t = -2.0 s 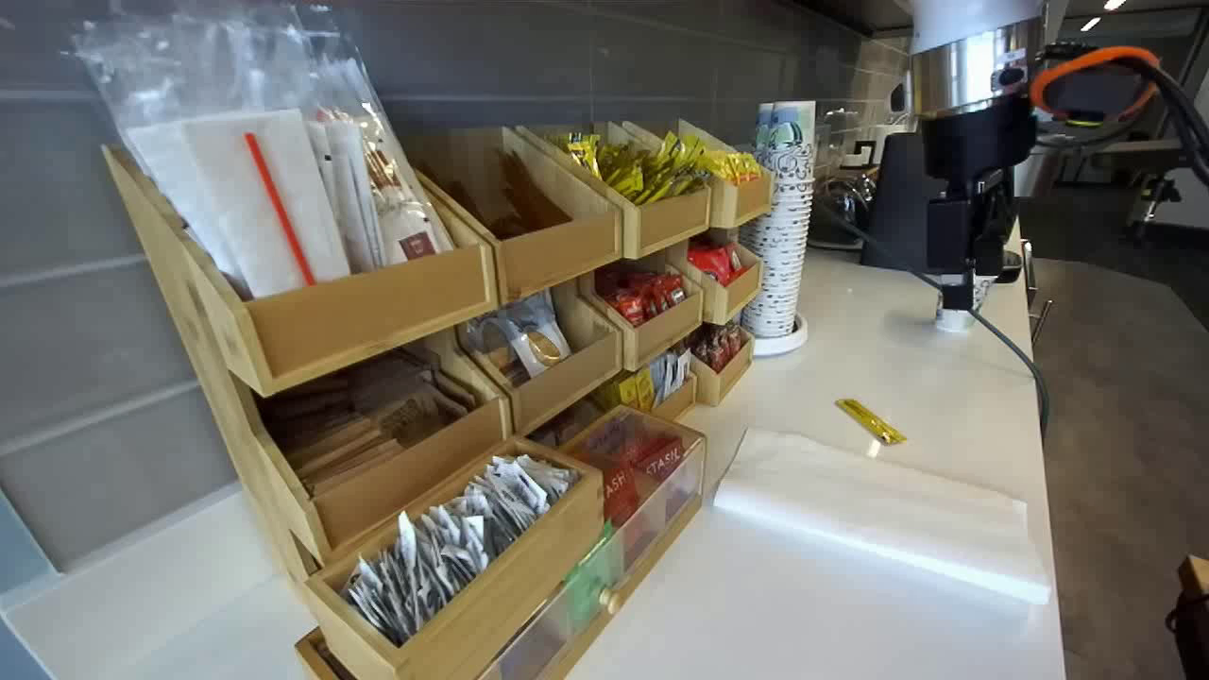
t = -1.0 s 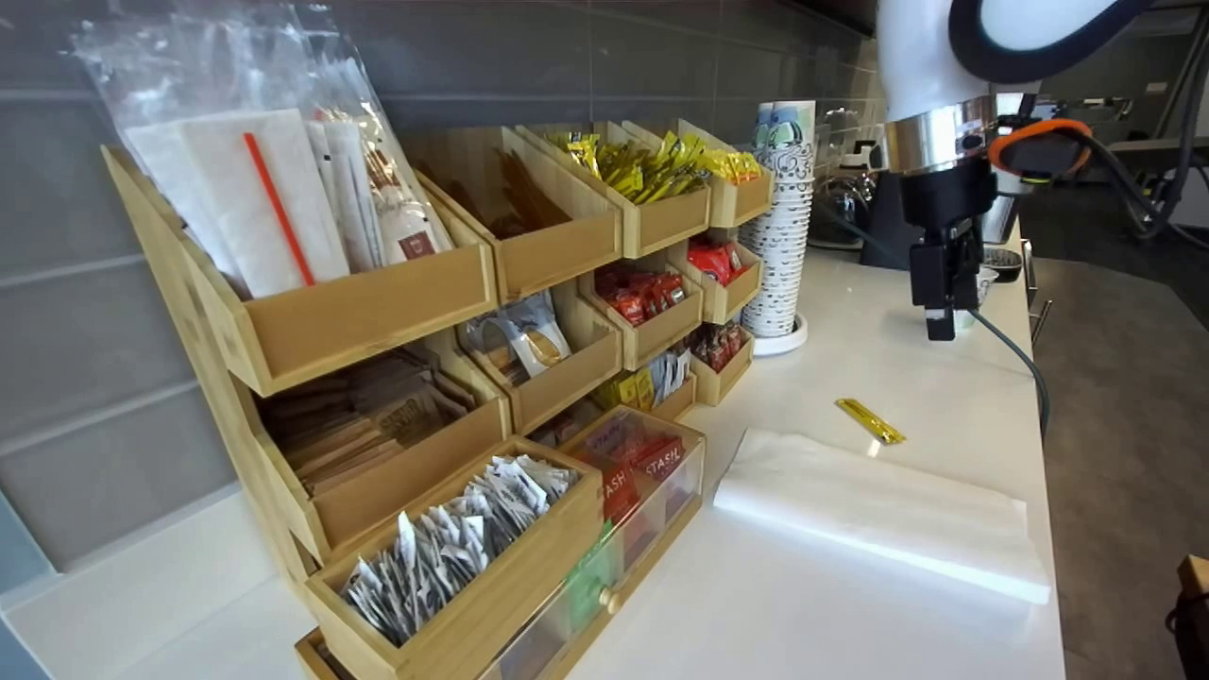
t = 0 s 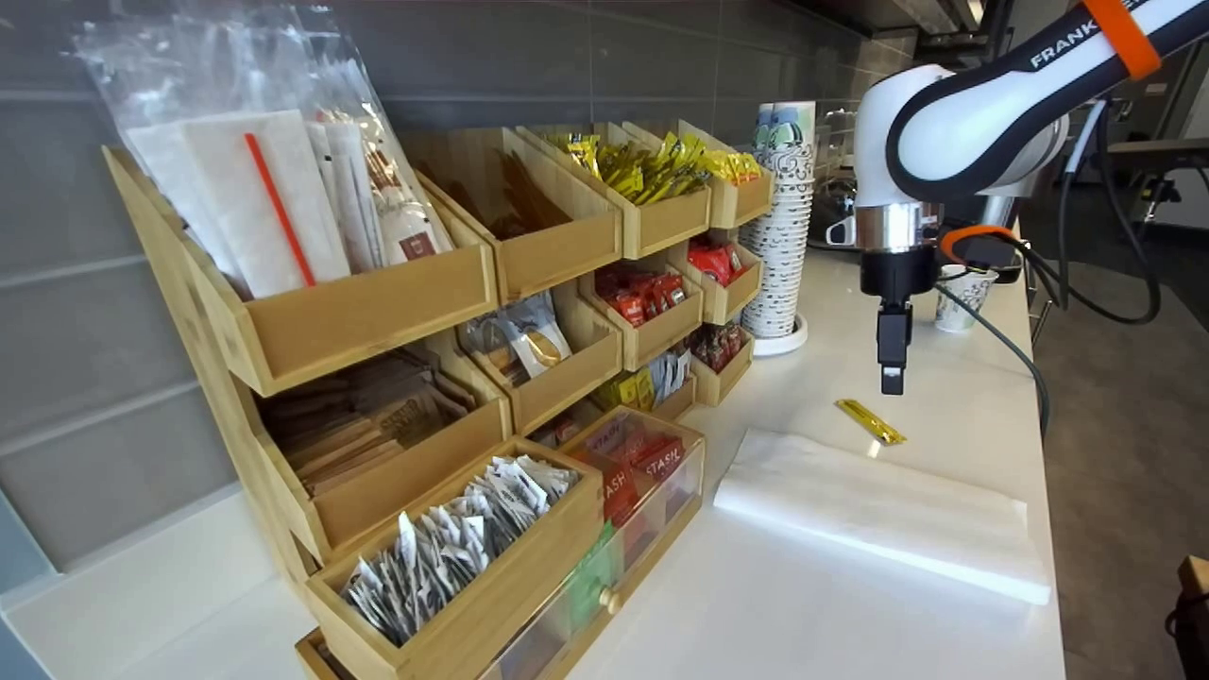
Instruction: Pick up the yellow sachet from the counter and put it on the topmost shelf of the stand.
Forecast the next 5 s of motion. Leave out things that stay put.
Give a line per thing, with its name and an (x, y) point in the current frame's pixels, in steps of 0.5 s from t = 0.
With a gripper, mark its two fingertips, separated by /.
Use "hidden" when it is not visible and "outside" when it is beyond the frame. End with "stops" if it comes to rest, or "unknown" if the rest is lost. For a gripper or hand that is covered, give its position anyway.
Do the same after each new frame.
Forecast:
gripper: (900, 368)/(895, 392) (888, 373)/(884, 399) (875, 387)/(874, 415) (858, 392)/(857, 420) (858, 395)/(856, 422) (861, 399)/(859, 425) (863, 398)/(860, 424) (876, 384)/(867, 407) (871, 391)/(859, 414) (860, 402)/(852, 414) (853, 405)/(852, 406)

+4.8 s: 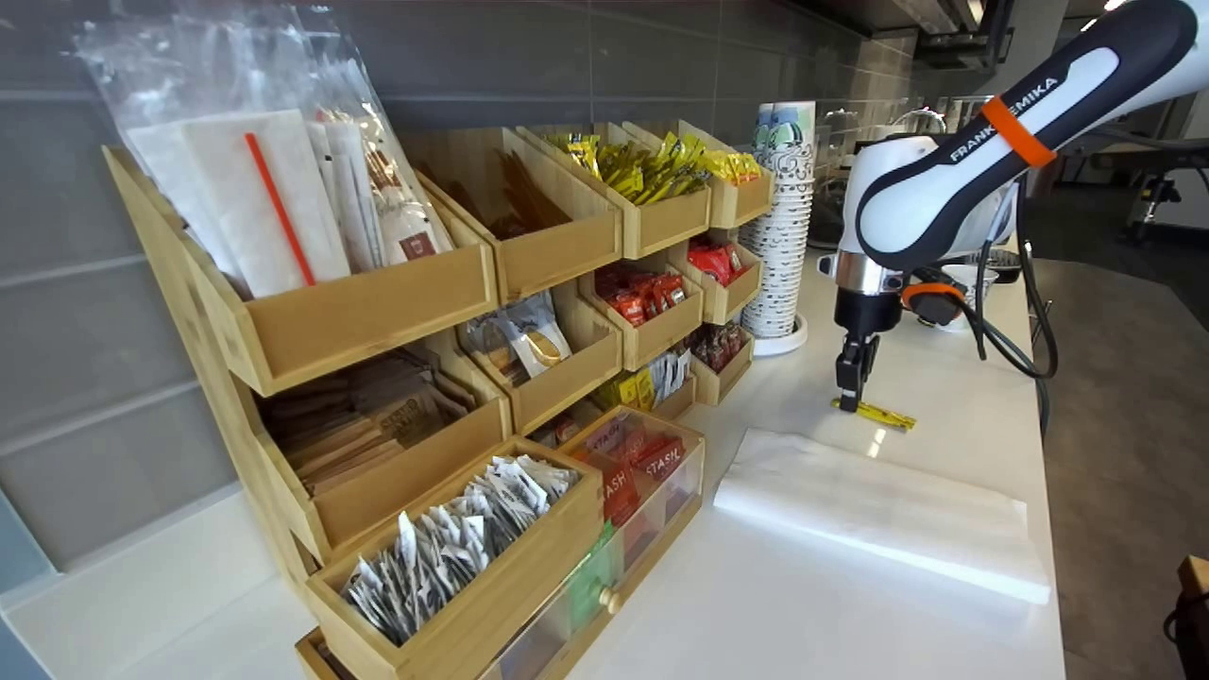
yellow sachet: (875, 412) (865, 401) (847, 358) (840, 328) (824, 307) (788, 250) (764, 192) (744, 147) (716, 113) (688, 102) (663, 112)
gripper: (855, 405)/(852, 409) (847, 399)/(847, 400) (830, 357)/(829, 358) (821, 313)/(820, 313) (813, 309)/(812, 310) (766, 238)/(766, 238) (755, 174)/(755, 174) (737, 131)/(738, 131) (710, 94)/(710, 93) (684, 80)/(685, 80) (657, 100)/(657, 100)

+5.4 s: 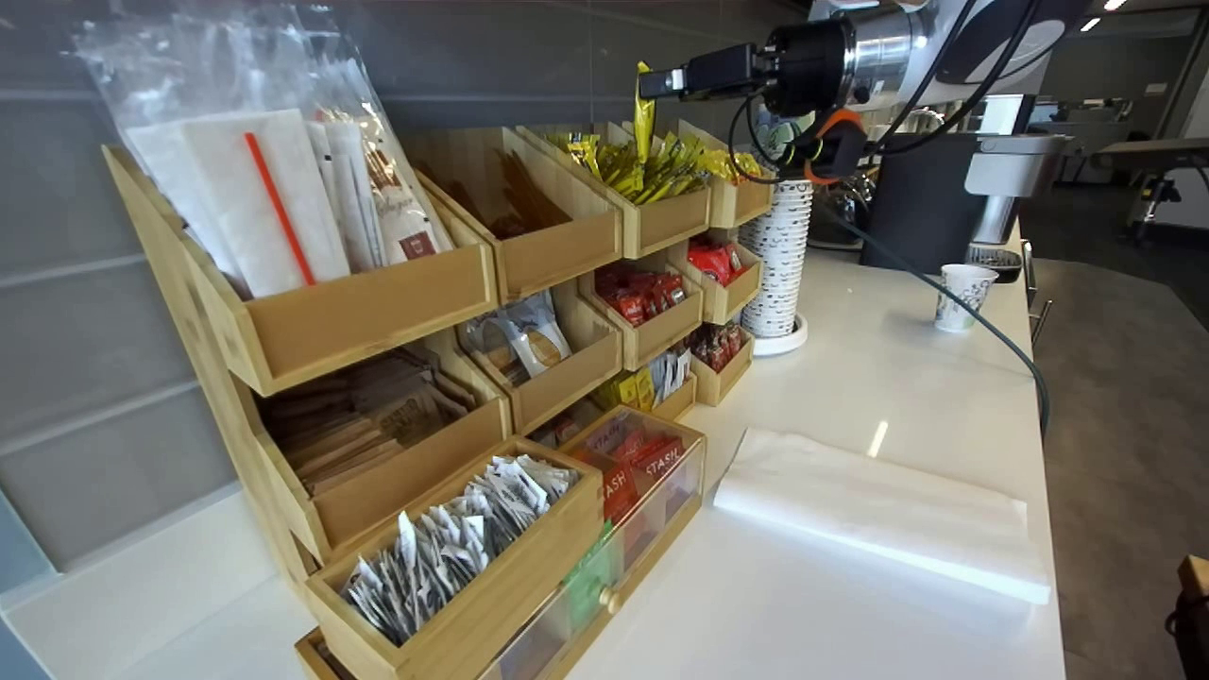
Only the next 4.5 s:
yellow sachet: (644, 115) (634, 141) (629, 155) (630, 160) (619, 179) stops
gripper: (641, 97)/(641, 96) (630, 123)/(630, 123) (625, 139)/(625, 138) (626, 143)/(630, 137) (637, 163)/(644, 162) (641, 140)/(652, 147) (663, 117)/(677, 122) (694, 121)/(714, 115) (756, 125)/(793, 113) (795, 140)/(825, 133)

